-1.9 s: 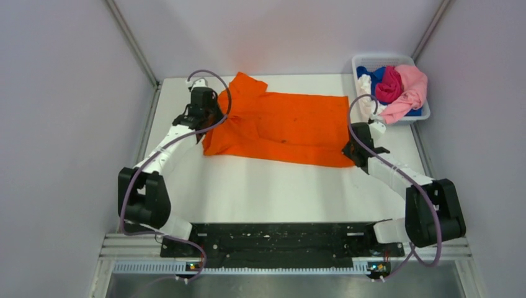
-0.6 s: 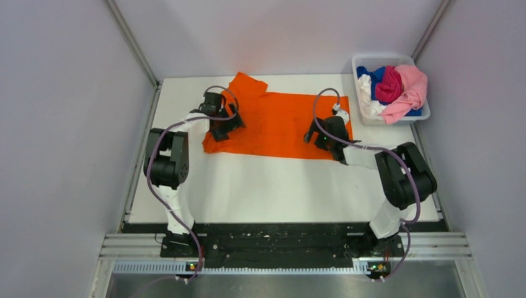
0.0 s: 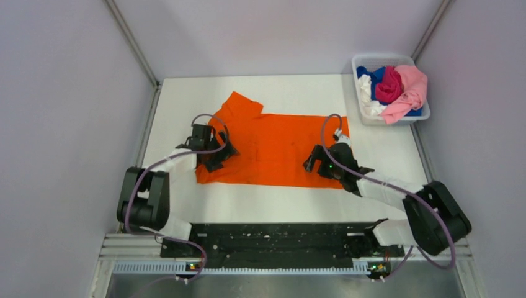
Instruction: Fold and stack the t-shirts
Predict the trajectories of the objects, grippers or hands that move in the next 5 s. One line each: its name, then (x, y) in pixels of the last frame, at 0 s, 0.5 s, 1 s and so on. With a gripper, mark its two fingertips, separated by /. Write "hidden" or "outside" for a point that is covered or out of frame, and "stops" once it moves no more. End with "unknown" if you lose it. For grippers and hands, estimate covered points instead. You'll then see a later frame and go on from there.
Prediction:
orange t-shirt: (269, 147) (271, 169) (270, 170) (270, 170) (270, 170) (270, 170) (270, 170) (270, 171) (270, 171) (271, 172) (275, 174)
robot's left gripper: (223, 167)/(239, 155) (220, 194)/(236, 181) (208, 183)/(227, 170) (203, 129)/(222, 118) (209, 112)/(226, 105) (219, 116)/(228, 113) (223, 119)/(223, 119) (220, 119)/(220, 119) (223, 126)/(223, 126) (224, 127)/(224, 127) (222, 140)/(222, 140)
robot's right gripper: (304, 164)/(323, 169) (311, 179)/(330, 185) (315, 172)/(334, 179) (319, 156)/(339, 164) (320, 156)/(341, 163) (321, 155)/(342, 162) (325, 152)/(346, 161) (329, 124)/(348, 132) (330, 127)/(341, 129) (336, 129)/(336, 129) (337, 128)/(337, 128)

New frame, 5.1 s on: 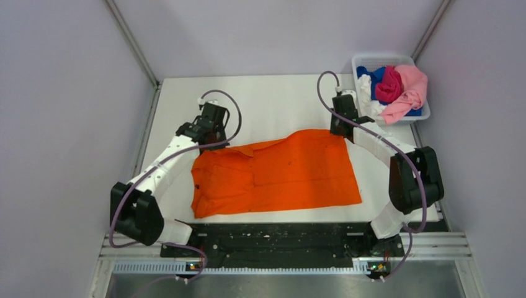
orange t-shirt: (276, 175) (277, 181) (278, 184) (278, 184) (278, 184) (273, 177) (273, 155) (275, 147) stops
robot's left gripper: (221, 145)/(221, 145) (212, 162)/(212, 162) (212, 183)/(212, 183) (209, 202)/(216, 197) (215, 185)/(233, 172) (221, 171)/(237, 157) (255, 103)/(265, 89) (281, 95)/(288, 81) (257, 83)/(270, 70) (226, 139)/(244, 130) (235, 203)/(249, 197)
robot's right gripper: (337, 129)/(337, 129) (344, 138)/(344, 138) (347, 146)/(347, 146) (348, 157)/(358, 161) (318, 151)/(339, 157) (297, 165)/(316, 167) (276, 196)/(293, 191) (257, 198)/(274, 192) (278, 181)/(296, 177) (288, 193)/(305, 194) (288, 201)/(299, 202)

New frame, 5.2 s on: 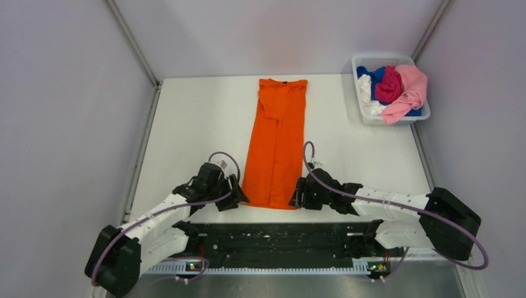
orange t-shirt: (275, 146) (275, 146) (276, 151) (276, 149) (276, 136) (276, 130) stops
robot's left gripper: (238, 206)/(249, 201) (239, 201)/(246, 198) (247, 210)/(247, 210) (257, 205)/(257, 205) (257, 153)/(257, 153) (250, 133)/(250, 133) (245, 127)/(255, 124) (233, 138)/(252, 130) (222, 171)/(241, 162) (219, 174)/(238, 165) (234, 168)/(247, 162)
robot's right gripper: (289, 203)/(300, 204) (288, 204)/(296, 205) (296, 209)/(297, 209) (299, 206)/(300, 206) (298, 163)/(299, 163) (300, 137)/(301, 137) (296, 129)/(305, 132) (289, 135)/(307, 138) (267, 147)/(284, 146) (266, 120)/(284, 120) (291, 145)/(310, 147)

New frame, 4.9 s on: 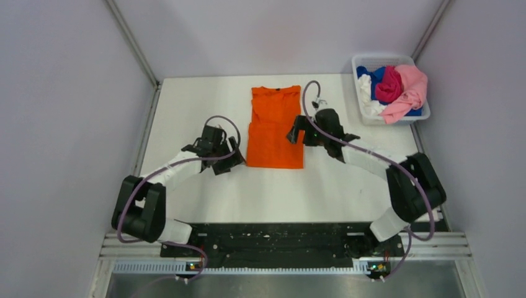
orange t-shirt: (275, 128) (275, 128) (275, 129) (275, 133) (274, 152) (271, 153) (272, 153) (273, 149) stops
robot's left gripper: (231, 170)/(246, 163) (244, 165)/(250, 162) (250, 165)/(250, 165) (248, 167)/(248, 167) (242, 169)/(242, 169) (235, 148)/(235, 148) (243, 128)/(243, 128) (245, 118)/(245, 118) (237, 117)/(256, 110) (238, 141)/(257, 134) (242, 143)/(257, 138)
robot's right gripper: (287, 137)/(306, 138) (296, 164)/(312, 166) (294, 166)/(304, 168) (298, 170)/(298, 170) (291, 181)/(291, 181) (297, 169)/(297, 169) (304, 151)/(304, 151) (301, 132)/(301, 132) (294, 125)/(311, 131) (288, 124)/(301, 128) (281, 126)/(292, 133)

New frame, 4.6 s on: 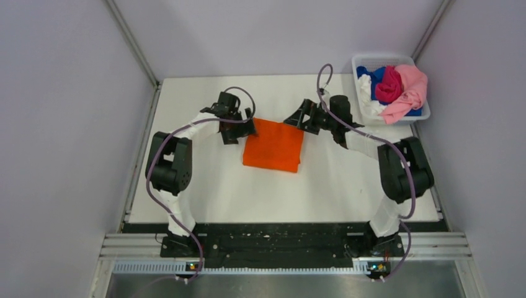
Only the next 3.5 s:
orange t-shirt: (274, 145) (273, 145) (272, 145) (228, 125) (188, 108) (184, 108) stops
robot's left gripper: (238, 143)/(257, 135) (244, 143)/(257, 138) (251, 138)/(251, 138) (205, 116)/(206, 116) (172, 99)/(172, 99) (156, 94)/(175, 93) (204, 127)/(224, 119) (219, 153)/(238, 150)
robot's right gripper: (284, 122)/(297, 127) (281, 126)/(293, 132) (297, 117)/(312, 120) (318, 120)/(337, 125) (323, 126)/(343, 132) (325, 125)/(345, 131) (325, 142)/(344, 149) (332, 153)/(351, 161)

